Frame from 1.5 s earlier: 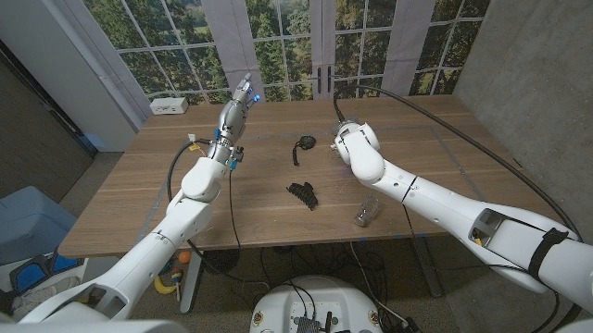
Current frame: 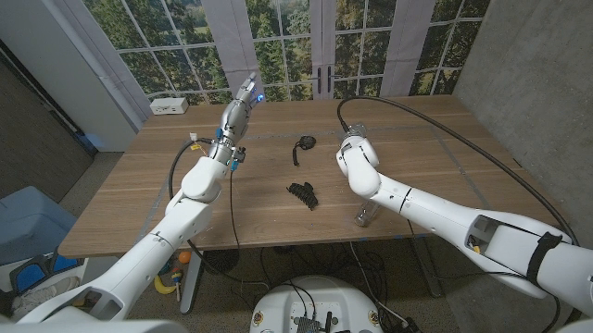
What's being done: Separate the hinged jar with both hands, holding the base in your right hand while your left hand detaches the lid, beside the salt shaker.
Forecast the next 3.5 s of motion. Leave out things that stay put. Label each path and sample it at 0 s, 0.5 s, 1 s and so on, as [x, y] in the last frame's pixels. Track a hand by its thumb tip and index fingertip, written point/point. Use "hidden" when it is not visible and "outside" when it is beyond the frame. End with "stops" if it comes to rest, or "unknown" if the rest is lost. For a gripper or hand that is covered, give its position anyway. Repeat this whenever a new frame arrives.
left robot hand: [261, 96]/[254, 73] [263, 95]/[256, 73] [263, 95]/[257, 73] [264, 95]/[257, 73] [263, 96]/[256, 74] [262, 97]/[255, 76] [259, 102]/[253, 80] [257, 108]/[252, 87]
right robot hand: [348, 168]/[365, 159] [350, 168]/[369, 158] [344, 166]/[364, 151] [334, 156]/[350, 135] [328, 138]/[340, 117] [327, 118]/[342, 107] [335, 104]/[342, 97] [350, 100]/[350, 89]

